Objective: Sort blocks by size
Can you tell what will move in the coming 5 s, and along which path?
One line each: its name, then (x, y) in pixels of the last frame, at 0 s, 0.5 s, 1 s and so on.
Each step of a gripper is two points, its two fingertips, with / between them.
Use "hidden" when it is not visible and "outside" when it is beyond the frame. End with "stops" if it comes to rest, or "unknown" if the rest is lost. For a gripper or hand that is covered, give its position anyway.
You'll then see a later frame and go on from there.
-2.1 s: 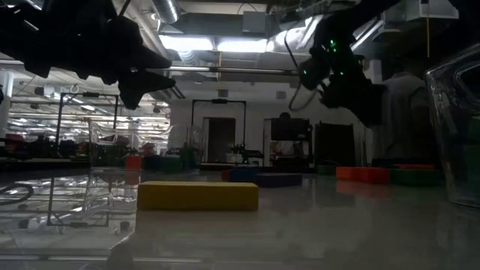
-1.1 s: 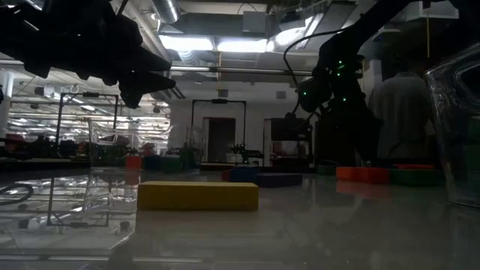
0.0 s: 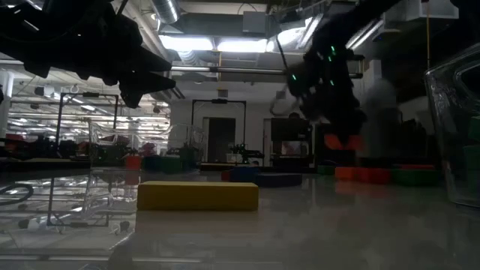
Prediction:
orange block: (344, 142) (395, 71) hidden hidden hidden hidden hidden hidden hidden hidden hidden
orange block: (353, 174) (353, 174) (353, 174) (353, 174) (353, 174) (353, 174) (353, 174) (374, 141) (410, 86) (445, 31) hidden
robot's right gripper: (350, 144)/(355, 147) (403, 69)/(399, 82) outside outside (355, 103)/(340, 101) (359, 144)/(342, 142) (361, 162)/(343, 157) (364, 174)/(352, 172) (347, 116)/(337, 124) outside/(420, 24) outside

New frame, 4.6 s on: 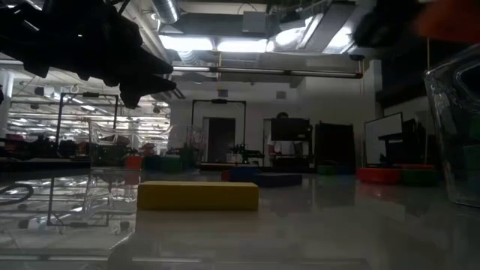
red block: (379, 175) (379, 175) (379, 175) (379, 175) (379, 175) (379, 175) (367, 175) (349, 135) (335, 36) hidden hidden
robot's right gripper: outside/(463, 27) outside (395, 79)/(387, 81) (389, 130)/(394, 130) (369, 147)/(381, 147) (370, 159)/(383, 157) (363, 177)/(376, 177) (339, 170)/(345, 173) (317, 27)/(317, 44) outside outside

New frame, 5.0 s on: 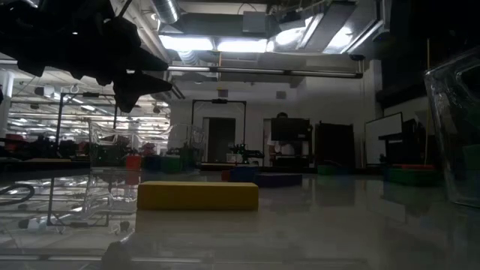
red block: (235, 175) (235, 175) (235, 175) (235, 175) (235, 175) (235, 175) (235, 175) (236, 175) (234, 175) (260, 155) (349, 61)
robot's left gripper: (171, 87)/(167, 71) (197, 13)/outside outside outside outside (392, 41)/(418, 22) (237, 131)/(250, 133) (235, 162)/(249, 164) (234, 178)/(247, 180) (241, 175)/(247, 177) (353, 72)/(361, 63)
robot's right gripper: outside outside outside outside outside outside outside outside outside/(477, 21) (427, 9)/(412, 20) (437, 74)/(425, 76)

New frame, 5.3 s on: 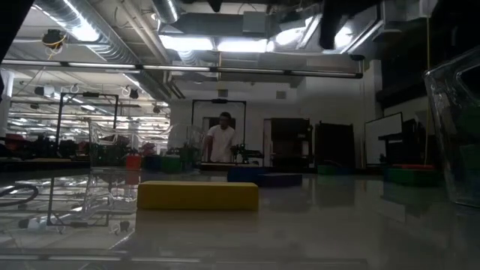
red block: hidden (471, 56) (465, 92) (462, 106) stops
red-orange block: (414, 170) (414, 170) (414, 170) (414, 170) (414, 170) (422, 164) (435, 114) (447, 64) (455, 102) stops
robot's left gripper: outside outside outside outside outside outside (419, 43)/(444, 16) (306, 80)/(318, 65) (285, 94)/(296, 82) (244, 118)/(258, 112) (236, 153)/(253, 149)
robot's right gripper: (436, 79)/(432, 87) (418, 79)/(422, 88) (427, 115)/(435, 118) (408, 135)/(416, 137) (416, 167)/(422, 166) (408, 174)/(410, 173) (427, 122)/(430, 125) (449, 32)/(447, 47) outside outside outside

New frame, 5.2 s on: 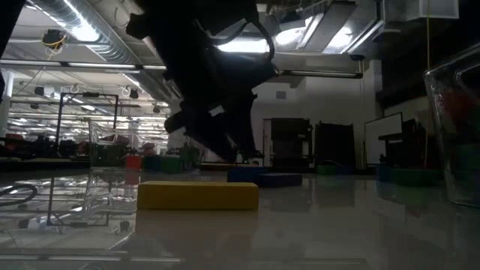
blue block: (247, 175) (250, 175) (253, 175) (256, 176) (291, 137) (345, 81) (427, 13) hidden (459, 85) stops
long dark purple block: (278, 180) (278, 180) (278, 180) (297, 183) (302, 184) stops
robot's left gripper: (235, 160)/(252, 156) (242, 164)/(259, 158) (242, 170)/(260, 165) (237, 186)/(253, 187) (252, 181)/(260, 182) (332, 82)/(343, 69) (451, 19)/outside outside outside (336, 121)/(349, 111) (286, 183)/(294, 187)

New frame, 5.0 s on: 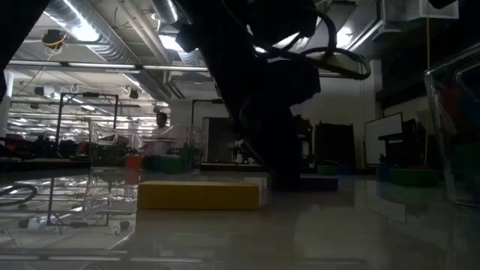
long dark purple block: (302, 184) (305, 184) (411, 36) hidden hidden (467, 52) stops
robot's left gripper: (286, 183)/(294, 187) (290, 189)/(295, 190) (364, 74)/(372, 62) outside (469, 23)/outside (370, 3)/outside outside (249, 30)/(253, 16) (243, 42)/(248, 30) stops
robot's right gripper: outside outside outside outside outside (461, 30)/(442, 37) (421, 90)/(418, 92) (389, 135)/(394, 139) (399, 160)/(406, 162) (397, 165)/(404, 168) (402, 175)/(409, 177)

